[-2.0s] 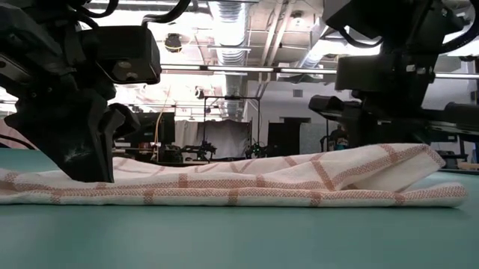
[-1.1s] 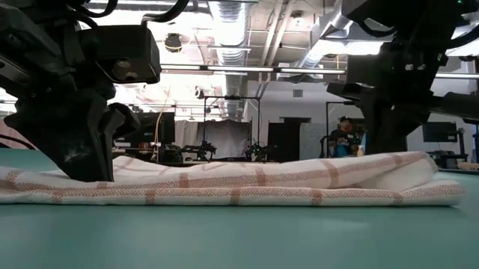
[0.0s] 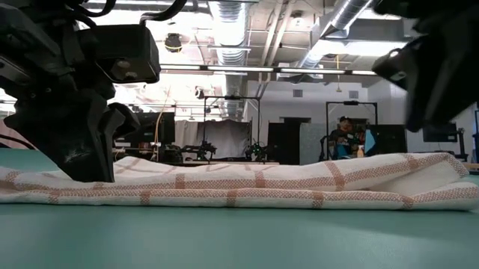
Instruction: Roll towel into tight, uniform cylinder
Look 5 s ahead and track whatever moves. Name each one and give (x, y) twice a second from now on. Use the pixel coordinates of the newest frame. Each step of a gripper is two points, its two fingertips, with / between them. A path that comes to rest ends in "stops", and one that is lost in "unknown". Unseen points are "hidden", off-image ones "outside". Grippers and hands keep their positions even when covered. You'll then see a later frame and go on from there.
white towel with red checks: (232, 183) (232, 183) (232, 184) (223, 184) (213, 183) (209, 183) (226, 181) (242, 180) (254, 178) (268, 180) (273, 180)
robot's left gripper: (79, 224)/(79, 224) (80, 224)/(80, 224) (89, 198)/(89, 198) (96, 93)/(96, 93) (17, 125)/(17, 125) (56, 134)/(55, 134) outside (128, 174)/(128, 174) (183, 49)/(183, 49) (136, 102)/(136, 102) (163, 97)/(163, 97)
robot's right gripper: (428, 126)/(404, 131) (406, 170)/(384, 163) (442, 182)/(413, 173) (405, 139)/(385, 137) (428, 137)/(405, 137) (392, 89)/(372, 101) (384, 84)/(366, 97) (299, 26)/(296, 50) (296, 125)/(302, 130) (369, 202)/(375, 198) (298, 152)/(301, 146)

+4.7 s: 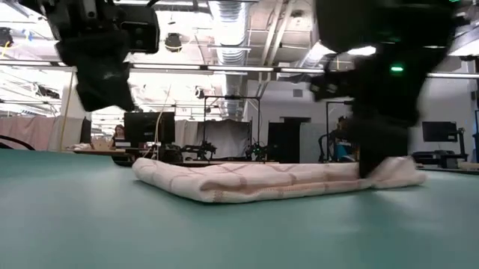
white towel with red checks: (273, 180) (273, 179) (273, 178) (276, 178) (291, 180) (306, 182) (318, 183) stops
robot's left gripper: (139, 102)/(139, 102) (164, 99)/(164, 98) (162, 116)/(161, 115) (147, 126)/(146, 126) (159, 83)/(159, 83) (158, 48)/(153, 46) (169, 84)/(146, 77) (171, 84)/(147, 80) (173, 116)/(144, 119) (206, 169)/(185, 182) (205, 171)/(186, 183)
robot's right gripper: (358, 182)/(361, 176) (308, 142)/(310, 137) (259, 100)/(262, 103) (229, 189)/(236, 187) (428, 215)/(410, 203) (459, 119)/(443, 121) (380, 140)/(370, 140) (427, 191)/(405, 180) (467, 256)/(430, 227) (476, 261)/(435, 231) (472, 259)/(435, 230)

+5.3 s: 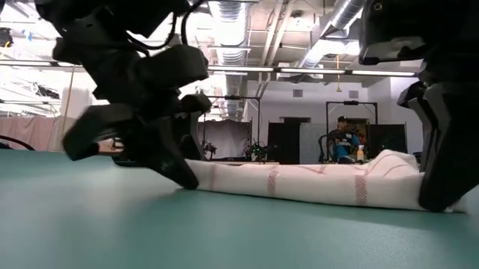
white towel with red checks: (320, 182) (311, 131) (221, 86) (223, 86) (227, 97) (217, 102) (185, 126) (171, 145) (166, 149) (154, 153) (151, 163)
robot's left gripper: (213, 169)/(203, 177) (209, 101)/(209, 101) outside outside (189, 31)/(189, 31) (187, 45)/(187, 45) (150, 73)/(150, 72) (93, 131)/(93, 130) (83, 111)/(81, 110) (61, 111)/(59, 110) (45, 162)/(39, 160)
robot's right gripper: (442, 245)/(439, 242) (340, 65)/(340, 65) outside outside (249, 22)/(250, 21) (238, 39)/(238, 39) (231, 86)/(232, 86) (255, 123)/(256, 123) (282, 124)/(280, 126) (235, 103)/(244, 104) (234, 141)/(248, 143)

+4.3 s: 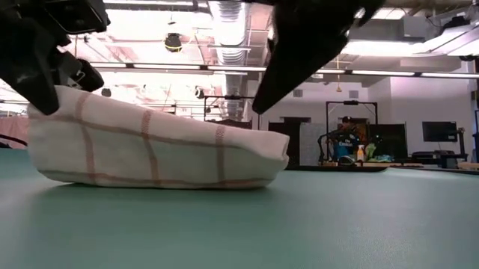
white towel with red checks: (156, 149) (152, 159) (149, 168) (146, 178) (147, 177) (149, 177) (152, 177) (158, 181) (162, 186) (173, 133) (161, 160)
robot's left gripper: (69, 108)/(68, 107) (60, 135)/(58, 134) (12, 175)/(6, 173) (16, 169)/(11, 167) (18, 167)/(14, 165) (18, 168)/(14, 166) (14, 169)/(10, 167) (14, 169)/(9, 167) (18, 168)/(13, 167) (45, 68)/(41, 64) outside
robot's right gripper: (254, 112)/(254, 114) (236, 140)/(249, 142) (229, 136)/(242, 139) (223, 161)/(237, 164) (220, 162)/(233, 165) (219, 165)/(221, 166) (231, 140)/(232, 140) (267, 137)/(267, 137) (292, 168)/(293, 168) (307, 190)/(308, 190) (303, 191)/(304, 191)

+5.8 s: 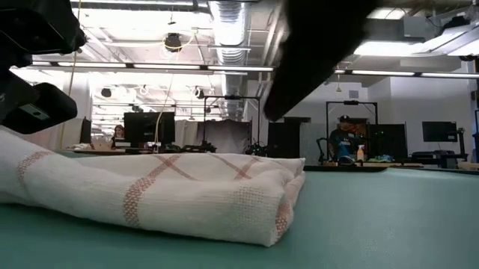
robot's left gripper: outside outside outside outside outside (6, 148)/outside (15, 147)/(3, 143) (15, 146)/(3, 143) (15, 146)/(3, 143) (16, 147)/(3, 143) (23, 146)/(11, 143)
robot's right gripper: (261, 117)/(265, 120) (290, 165)/(278, 157) (281, 171)/(256, 156) (292, 205)/(265, 183) (287, 202)/(265, 184) (286, 203)/(284, 202) (304, 148)/(303, 148) (316, 141)/(276, 132) (305, 178)/(262, 156) (281, 196)/(247, 169) (327, 223)/(274, 189)

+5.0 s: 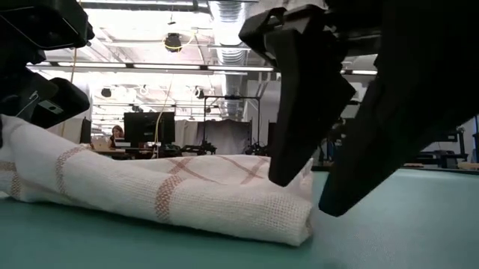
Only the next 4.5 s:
white towel with red checks: (159, 190) (159, 190) (164, 174) (182, 146) (199, 130) (191, 161) (191, 182) (191, 201) (247, 146) (251, 149)
robot's left gripper: (23, 146)/(11, 143) (24, 146)/(12, 143) (25, 145)/(14, 142) (32, 145)/(21, 142) (37, 137)/(26, 133) (38, 135)/(27, 132) (63, 103)/(54, 97) (67, 90)/(57, 83) (78, 86)/(69, 79) (147, 60)/(143, 52)
robot's right gripper: (327, 219)/(275, 186) (292, 223)/(257, 195) (294, 199)/(291, 197) (288, 92)/(286, 92) outside outside outside/(232, 41) (331, 201)/(335, 202) (380, 225)/(382, 224) (328, 185)/(329, 184)

